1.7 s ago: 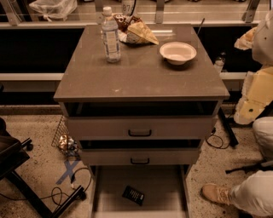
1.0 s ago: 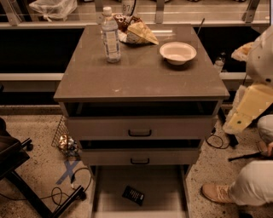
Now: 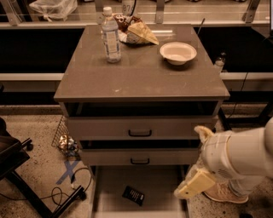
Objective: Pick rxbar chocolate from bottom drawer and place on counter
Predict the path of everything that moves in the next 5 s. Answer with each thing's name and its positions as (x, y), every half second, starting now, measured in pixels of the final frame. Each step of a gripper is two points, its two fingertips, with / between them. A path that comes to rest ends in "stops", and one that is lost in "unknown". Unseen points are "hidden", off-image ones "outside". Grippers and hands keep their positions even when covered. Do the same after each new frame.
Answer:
robot gripper: (176, 195)/(195, 128) (167, 188)/(191, 130) (161, 186)/(187, 133) (154, 190)/(179, 139) (141, 201)/(163, 153) (138, 194)/(159, 149) (135, 198)/(154, 156) (132, 204)/(152, 163) (128, 205)/(146, 166) (123, 208)/(139, 171) (120, 212)/(135, 180)

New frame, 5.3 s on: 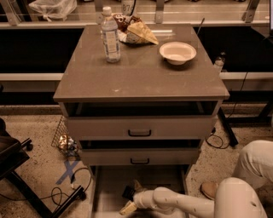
black chocolate rxbar: (134, 195) (134, 195) (134, 195) (134, 196) (134, 196) (135, 196) (136, 197) (144, 195) (148, 193) (152, 188) (154, 185)
robot gripper: (120, 212)/(135, 181) (123, 208)/(134, 183) (126, 204)/(133, 185) (127, 200)/(132, 187) (128, 199)/(132, 187) (129, 200)/(133, 188) (131, 200)/(135, 188) (137, 198)/(141, 185) (141, 197)/(145, 183) (144, 191)/(148, 176) (146, 188)/(150, 174)

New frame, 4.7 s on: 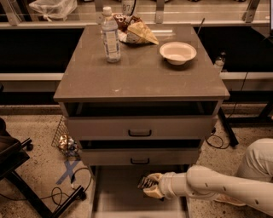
black chocolate rxbar: (152, 188) (155, 184) (156, 178) (157, 148) (154, 118) (150, 96) (149, 92) (142, 68) (133, 63) (124, 64) (119, 66)
robot gripper: (144, 191)/(148, 177) (147, 187)/(151, 172) (146, 179)/(151, 164) (147, 150)/(152, 136) (143, 122)/(149, 105) (139, 101)/(146, 83) (138, 96)/(145, 78) (132, 71)/(138, 56) (123, 66)/(129, 51) (114, 67)/(119, 52) (110, 69)/(115, 54)

